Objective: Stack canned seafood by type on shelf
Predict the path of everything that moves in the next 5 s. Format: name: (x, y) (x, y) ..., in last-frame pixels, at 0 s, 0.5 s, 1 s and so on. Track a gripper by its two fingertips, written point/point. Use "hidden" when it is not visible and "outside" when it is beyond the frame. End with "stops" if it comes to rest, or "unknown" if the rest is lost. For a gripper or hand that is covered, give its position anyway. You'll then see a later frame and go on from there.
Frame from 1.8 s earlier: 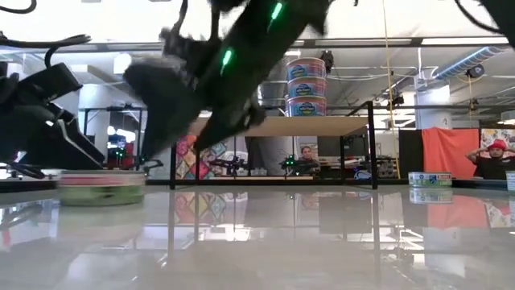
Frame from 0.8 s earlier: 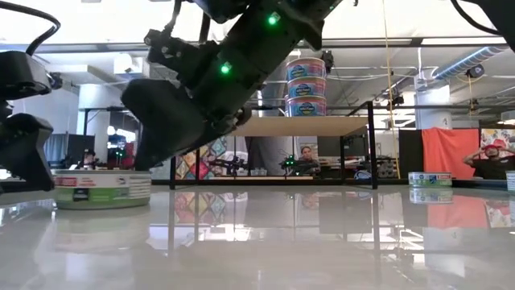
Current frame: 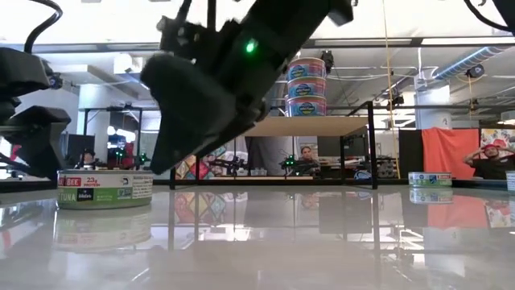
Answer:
green and white tuna can: (105, 189) (105, 189) (100, 190) (99, 191) (106, 186) (143, 105) (186, 32) (216, 62) (223, 86) (228, 99) (228, 107)
robot's left gripper: (63, 186)/outside (87, 193)/(4, 210) (117, 193)/(43, 206) (126, 198)/(49, 208) (136, 198)/(68, 202) (154, 126)/(108, 105) (196, 44)/(186, 28) (221, 72)/(218, 64) (226, 91)/(219, 85) (230, 109)/(222, 104) (230, 119)/(222, 114)
robot's right gripper: (163, 158)/(200, 149) (147, 179)/(187, 168) (152, 182)/(188, 169) (156, 183)/(191, 170) (163, 183)/(196, 169) (192, 96)/(216, 98) outside/(248, 11) outside/(243, 2) (219, 37)/(226, 38) (227, 65)/(227, 65) (230, 88)/(231, 88)

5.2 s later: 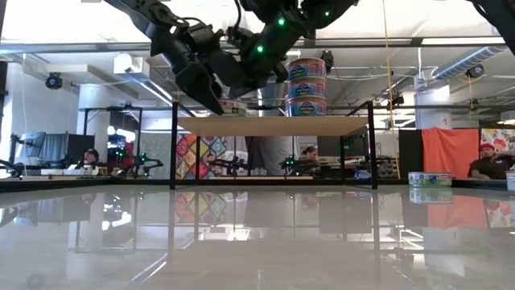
robot's left gripper: (229, 118)/(222, 113) (230, 118)/(222, 113) (230, 115)/(220, 109) (226, 117)/(217, 111) (227, 116)/(219, 111) (224, 119)/(217, 112) (224, 119)/(218, 112) (221, 120)/(217, 114) (218, 122)/(214, 115) (213, 123)/(209, 117) (213, 91)/(209, 84)
robot's right gripper: (231, 97)/(231, 97) (231, 96)/(231, 96) (232, 103)/(232, 103) (230, 103)/(230, 102) (224, 97)/(225, 96) (220, 101)/(220, 101) (221, 106)/(221, 106) (224, 111)/(224, 111) (227, 114)/(227, 114) (234, 119)/(234, 119) (227, 108)/(227, 107)

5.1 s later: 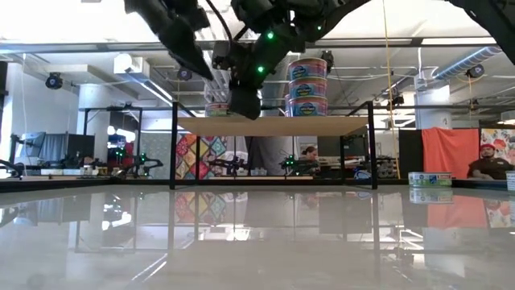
green and white tuna can: (224, 111) (224, 111) (225, 112) (229, 115) (234, 118) stops
green and white tuna can: hidden hidden hidden hidden hidden hidden hidden hidden hidden (142, 188) (162, 188)
robot's left gripper: (213, 80)/(208, 72) (227, 74)/(226, 69) (224, 108)/(224, 108) (231, 116)/(231, 116) (233, 110)/(233, 110) (227, 35)/(227, 35) (24, 68)/(24, 68) outside outside (50, 132)/(50, 132) (88, 205)/(88, 205)
robot's right gripper: (226, 100)/(226, 100) (259, 13)/(259, 13) (293, 22)/(293, 22) (293, 21)/(293, 21) (302, 21)/(302, 21) (302, 22)/(302, 22) (317, 32)/(317, 32) (316, 30)/(316, 30) (312, 19)/(312, 19) (298, 74)/(298, 74) (241, 153)/(241, 152)

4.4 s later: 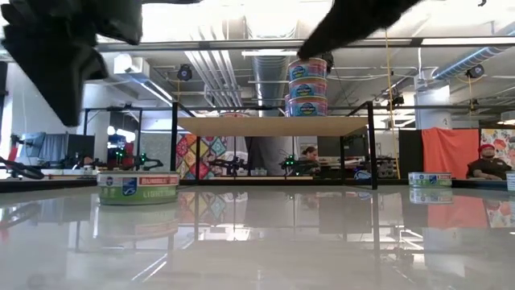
green and white tuna can: (138, 188) (158, 188) (178, 187) (197, 187) (197, 187) (203, 187) (213, 188) (211, 162) (203, 97) (201, 65) (216, 84)
robot's left gripper: (69, 126)/(69, 126) (74, 205)/(74, 205) (152, 182)/(152, 182) (141, 171)/(139, 172) (165, 172)/(153, 172) (194, 190)/(176, 199) (210, 191)/(193, 198) (210, 198)/(198, 203) (198, 131)/(181, 121) (200, 70)/(187, 64) (213, 92)/(204, 88)
robot's right gripper: (301, 52)/(301, 52) (253, 147)/(253, 147) (240, 169)/(240, 169) (245, 177)/(245, 177) (242, 175)/(242, 175) (239, 175)/(239, 175) (251, 153)/(251, 153) (280, 161)/(280, 161) (274, 98)/(275, 98) (236, 24)/(236, 24) (227, 56)/(227, 56)

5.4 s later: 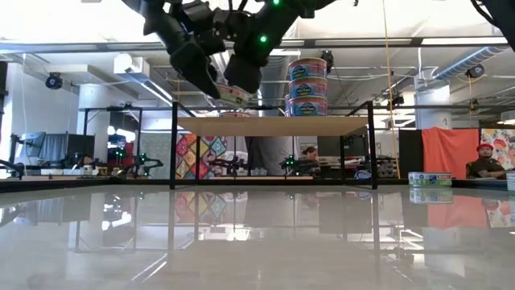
green and white tuna can: (229, 96) (233, 104) (234, 109) (234, 110) (234, 110) (234, 110) (234, 110) (232, 110) (229, 110) stops
robot's left gripper: (224, 101)/(218, 96) (227, 111)/(222, 108) (221, 106)/(215, 101) (202, 71)/(195, 55) (207, 54)/(205, 39) (234, 86)/(242, 79) (236, 99)/(237, 99) (226, 107)/(226, 107) (224, 107)/(224, 107) (225, 54)/(225, 54) outside
robot's right gripper: (231, 83)/(231, 83) (232, 99)/(232, 98) (232, 101)/(232, 101) (225, 98)/(226, 98) (240, 63)/(240, 63) (268, 9)/(268, 9) (274, 12)/(274, 12) (283, 12)/(283, 12) (308, 21)/(308, 21) (358, 39)/(358, 39) outside

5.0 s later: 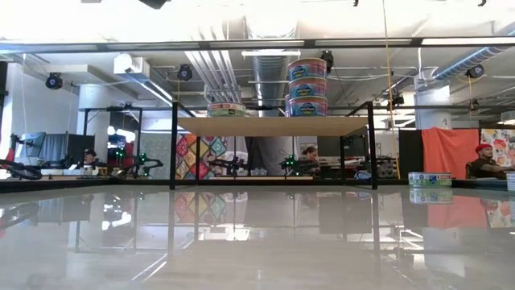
green and white tuna can: hidden hidden hidden hidden (488, 196) (466, 196) (390, 194) (341, 193) (315, 179) (283, 142) (250, 105)
robot's left gripper: outside outside outside (107, 90)/(107, 90) (202, 147)/(200, 143) (235, 180)/(227, 172) (261, 187)/(263, 178) (274, 190)/(281, 196) (289, 187)/(298, 195) (311, 193)/(325, 214) (273, 150)/(282, 156)
robot's right gripper: outside outside outside outside (361, 134)/(361, 134) outside (444, 192)/(443, 192) (396, 200)/(396, 199) (361, 196)/(361, 196) (357, 197)/(356, 196) (330, 154)/(330, 154)

